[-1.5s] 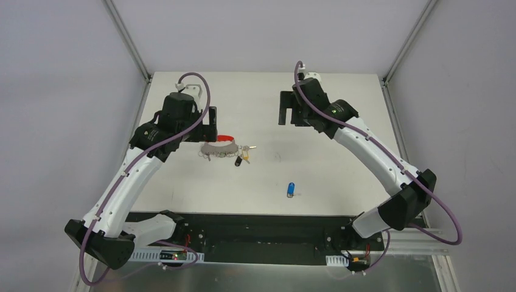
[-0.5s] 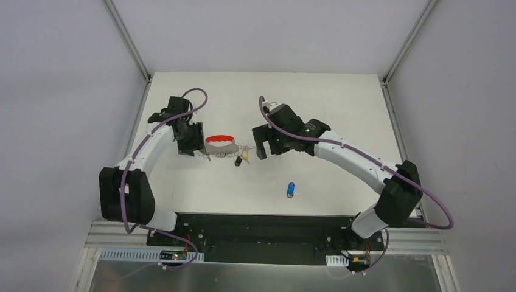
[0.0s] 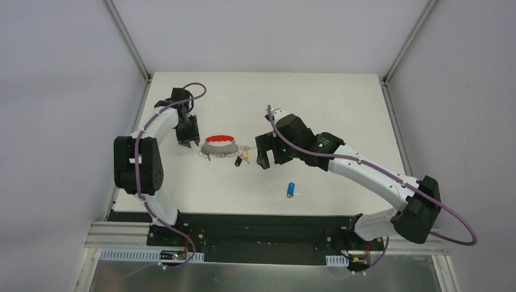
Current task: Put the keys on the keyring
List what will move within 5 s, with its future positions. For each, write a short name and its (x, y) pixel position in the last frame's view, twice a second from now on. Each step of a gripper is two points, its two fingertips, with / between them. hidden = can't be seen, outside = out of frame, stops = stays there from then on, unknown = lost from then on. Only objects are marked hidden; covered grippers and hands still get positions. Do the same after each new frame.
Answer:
red-handled metal keyring holder: (221, 147) (223, 146) (225, 146) (238, 145) (261, 140) (263, 139) stops
robot's left gripper: (192, 146)/(198, 145) (197, 143)/(198, 142) (203, 148)/(203, 148) (220, 151)/(220, 151) (247, 149)/(248, 149) (246, 144)/(249, 144) (254, 153)/(262, 152) (251, 152)/(259, 152) (252, 150)/(259, 150) stops
robot's right gripper: (258, 161)/(279, 152) (261, 165)/(282, 156) (261, 165)/(282, 156) (264, 166)/(284, 157) (272, 168)/(293, 159) (280, 171)/(302, 162) (281, 173)/(303, 164) stops

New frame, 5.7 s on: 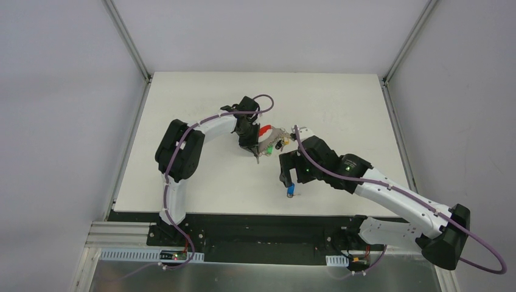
red-handled metal keyring holder: (268, 137) (268, 138) (267, 147) (255, 158) (251, 162) (249, 168) (250, 172) (251, 176) (249, 178) (248, 182) (249, 185)
robot's left gripper: (258, 153)/(259, 153) (260, 148)/(261, 148) (259, 148)/(259, 148) (256, 146)/(256, 146) (254, 150)/(254, 151) (251, 157)/(251, 158) (247, 160)/(247, 161) (246, 160)/(246, 160) (244, 161)/(244, 161) (242, 160)/(242, 163) (245, 154)/(245, 163)
robot's right gripper: (281, 178)/(303, 170) (282, 178)/(304, 169) (278, 179)/(297, 169) (269, 175)/(282, 163) (264, 176)/(272, 161) (262, 171)/(266, 156) (256, 170)/(258, 155) (250, 171)/(250, 157) (245, 168)/(246, 162) (244, 166)/(244, 165) (255, 172)/(255, 172)

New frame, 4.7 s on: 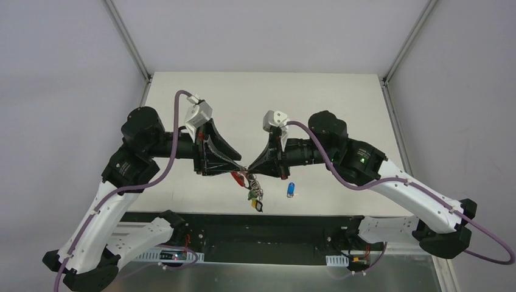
red-handled metal keyring holder: (248, 183) (250, 186) (247, 192) (246, 194) (248, 195) (248, 196) (247, 197) (246, 196) (239, 189) (228, 182) (226, 179)
robot's left gripper: (242, 157)/(242, 166) (247, 159)/(247, 165) (244, 168)/(242, 173) (240, 174)/(238, 179) (240, 175)/(239, 180) (240, 176)/(239, 181) (240, 177)/(238, 181) (240, 179)/(239, 180) (235, 175)/(234, 175) (222, 175)/(222, 176) (222, 164)/(222, 164)
robot's right gripper: (248, 169)/(248, 169) (254, 172)/(254, 172) (247, 177)/(247, 177) (245, 178)/(245, 178) (246, 179)/(246, 179) (242, 176)/(242, 176) (240, 177)/(240, 177) (240, 178)/(240, 178) (247, 180)/(249, 166) (248, 174)/(248, 157) (233, 188)/(232, 169)

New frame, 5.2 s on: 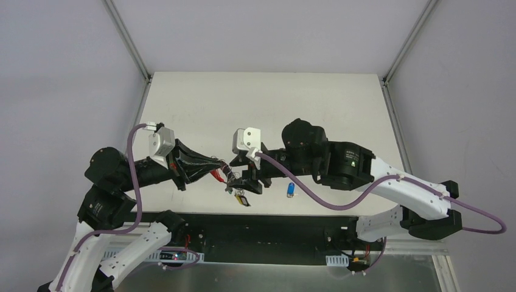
red-handled metal keyring holder: (227, 177) (223, 175) (217, 167) (215, 169) (218, 169) (221, 168) (221, 167) (218, 165) (213, 160) (208, 158) (211, 169)
robot's left gripper: (222, 162)/(222, 162) (219, 163)/(219, 163) (217, 161)/(217, 162) (215, 161)/(215, 162) (216, 157)/(217, 157) (216, 157)/(216, 157) (214, 156)/(214, 156) (212, 155)/(212, 155) (209, 151)/(209, 152) stops
robot's right gripper: (228, 183)/(229, 165) (224, 174)/(230, 156) (222, 167)/(223, 164) (221, 170)/(222, 170) (225, 169)/(225, 168) (225, 169)/(226, 169) (226, 170)/(226, 169) (223, 170)/(223, 169) (217, 166)/(217, 166) (206, 171)/(209, 166) (217, 183)/(223, 167)

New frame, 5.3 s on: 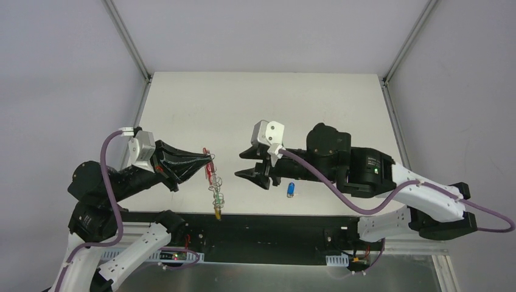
red-handled metal keyring holder: (212, 176) (215, 174) (215, 168) (213, 172) (213, 173) (214, 173) (215, 173) (226, 177) (240, 183) (248, 187) (254, 178)
robot's left gripper: (211, 155)/(211, 156) (209, 159)/(209, 160) (208, 161)/(208, 161) (207, 161)/(208, 162) (209, 161)/(209, 162) (209, 162)/(209, 163) (210, 163)/(210, 164) (215, 167)/(215, 171) (213, 170)/(214, 176) (226, 161)/(227, 166) (229, 160)/(230, 165)
robot's right gripper: (235, 173)/(238, 157) (231, 172)/(231, 157) (221, 171)/(221, 161) (213, 166)/(213, 160) (211, 166)/(211, 161) (211, 165)/(210, 162) (210, 166)/(210, 165) (218, 171)/(218, 171) (244, 177)/(244, 177) (252, 182)/(252, 181) (252, 174)/(252, 174)

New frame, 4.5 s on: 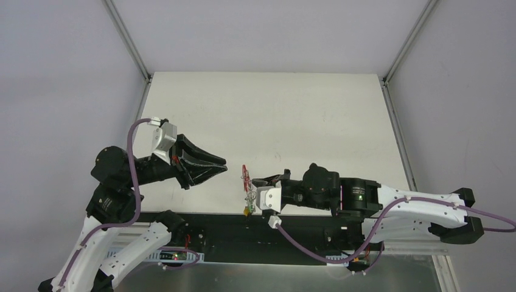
red-handled metal keyring holder: (248, 186) (254, 177) (272, 161) (309, 141) (317, 142) (328, 149) (327, 150) (322, 151) (319, 153) (315, 156) (310, 161)
blue-tagged key: hidden hidden hidden (291, 190) (291, 190) (291, 190) hidden hidden hidden (281, 189) (271, 186)
robot's left gripper: (227, 160)/(227, 165) (229, 160)/(230, 165) (238, 158)/(241, 166) (250, 170)/(253, 174) (271, 186)/(276, 192) (280, 186)/(284, 193) (287, 195)/(290, 201) (292, 193)/(293, 197) (291, 194)/(292, 194) (286, 181)/(286, 181) (268, 180)/(268, 181)
robot's right gripper: (252, 181)/(252, 181) (252, 174)/(252, 174) (273, 151)/(273, 150) (320, 124)/(320, 124) (326, 130)/(326, 130) (331, 136)/(332, 136) (330, 139)/(330, 139) (329, 141)/(329, 141) (328, 142)/(328, 142) (322, 146)/(322, 146) (312, 155)/(312, 155)

